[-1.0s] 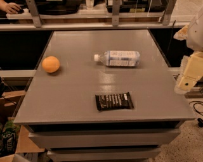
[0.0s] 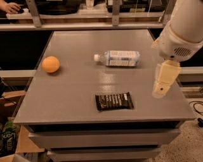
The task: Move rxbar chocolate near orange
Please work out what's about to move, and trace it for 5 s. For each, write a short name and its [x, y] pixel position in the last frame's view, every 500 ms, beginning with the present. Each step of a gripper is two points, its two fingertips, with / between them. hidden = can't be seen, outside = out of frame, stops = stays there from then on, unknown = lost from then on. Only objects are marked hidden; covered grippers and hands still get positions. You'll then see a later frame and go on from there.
black rxbar chocolate bar: [114, 102] [114, 102] [114, 102] [114, 101] [114, 100] [113, 94] [115, 89] [118, 84] [116, 84] [101, 75] [85, 68]
robot gripper: [157, 96]/[153, 47] [142, 102]/[138, 56] [130, 107]/[127, 66] [120, 110]/[118, 76] [114, 108]/[113, 89] [111, 101]/[112, 88] [114, 96]/[115, 83] [116, 92]/[117, 79] [115, 91]/[115, 78] [101, 82]/[98, 70] [87, 74]/[82, 63]

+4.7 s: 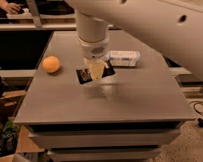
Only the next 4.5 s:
black rxbar chocolate bar: [96, 72] [80, 65] [67, 59] [64, 58] [63, 58] [65, 59] [66, 60] [68, 62] [68, 65] [68, 69]
robot gripper: [97, 79]/[93, 67] [82, 71]/[76, 61] [69, 65]/[63, 56] [67, 64]/[60, 55] [67, 63]/[60, 54] [69, 64]/[61, 56] [70, 65]/[63, 57] [72, 67]/[64, 58] [72, 67]/[63, 59] [76, 68]/[57, 55]

